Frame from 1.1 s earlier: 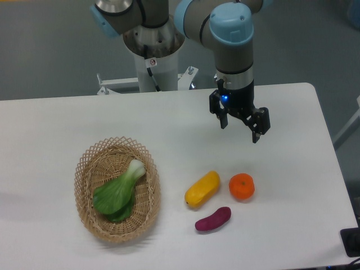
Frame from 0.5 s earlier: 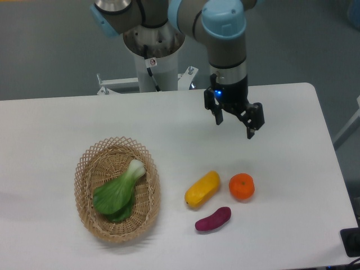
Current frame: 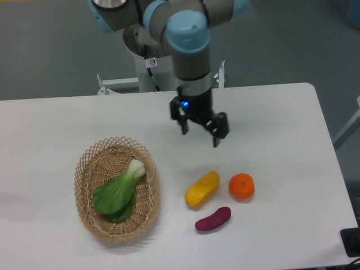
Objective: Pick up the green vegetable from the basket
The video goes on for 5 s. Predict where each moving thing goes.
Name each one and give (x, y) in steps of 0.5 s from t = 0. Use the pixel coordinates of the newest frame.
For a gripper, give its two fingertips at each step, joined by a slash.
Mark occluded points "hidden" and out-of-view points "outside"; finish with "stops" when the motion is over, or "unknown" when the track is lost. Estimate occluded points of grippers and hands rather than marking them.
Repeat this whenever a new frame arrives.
green bok choy: (118, 192) (118, 192) (118, 192) (118, 192) (118, 192) (116, 192) (114, 193) (114, 194) (116, 193) (138, 188) (180, 176)
gripper: (216, 143)/(187, 132) (174, 164)/(145, 153) (146, 169)/(121, 155) (140, 173)/(117, 158) (140, 178)/(117, 163) (139, 179)/(119, 166) (135, 179)/(123, 171) (134, 179)/(124, 172) (134, 178)/(123, 171) (153, 172)/(141, 167) (196, 161)/(183, 157)

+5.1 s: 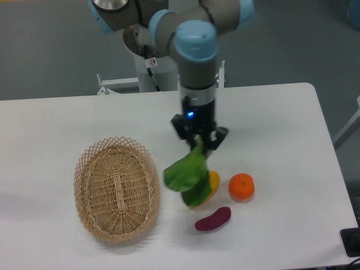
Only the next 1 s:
green bok choy: (190, 173) (218, 155) (233, 145)
gripper: (208, 156)/(194, 152) (248, 132)/(235, 126) (252, 129)/(239, 124)

